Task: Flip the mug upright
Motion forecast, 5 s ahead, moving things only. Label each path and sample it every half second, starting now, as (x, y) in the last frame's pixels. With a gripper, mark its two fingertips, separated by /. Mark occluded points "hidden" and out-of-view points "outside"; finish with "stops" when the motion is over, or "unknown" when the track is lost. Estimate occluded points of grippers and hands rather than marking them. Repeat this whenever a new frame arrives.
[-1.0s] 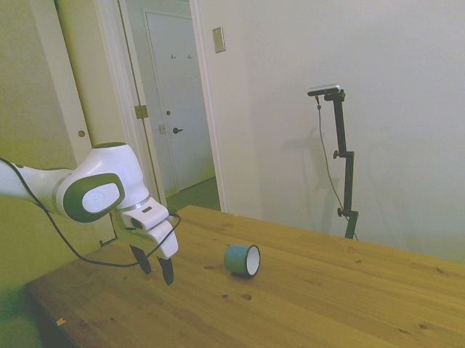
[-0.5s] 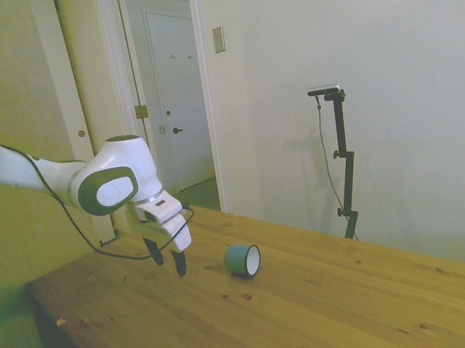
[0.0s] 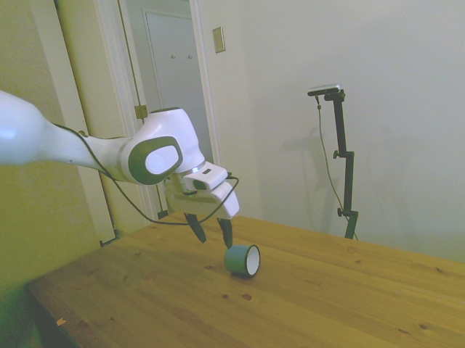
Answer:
gripper: (231, 244)/(208, 239) (253, 237)/(229, 234) (263, 246)/(236, 238) (255, 250)/(231, 236) (257, 252)/(234, 237) (256, 250)/(232, 233) (251, 252)/(231, 232) (249, 252)/(233, 232) (241, 252)/(226, 233) stops

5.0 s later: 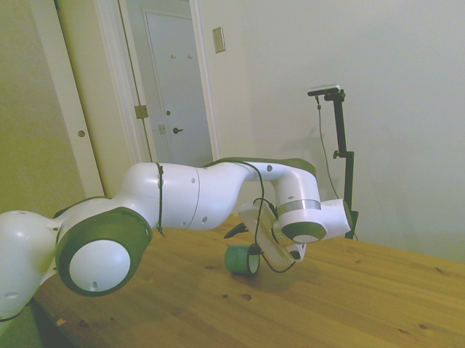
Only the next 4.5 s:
green enamel mug: (242, 260) (237, 254) (232, 248) (226, 244) (218, 243) (210, 243) (220, 250) (228, 256) (233, 263) (236, 265)
gripper: (238, 253)/(225, 235) (234, 248)/(229, 241) (230, 245)/(230, 244) (219, 226)/(219, 226) (204, 226)/(204, 226) (201, 233)/(201, 233) (206, 245)/(206, 245) (216, 247)/(216, 247) (220, 254)/(220, 254) (223, 256)/(223, 256)

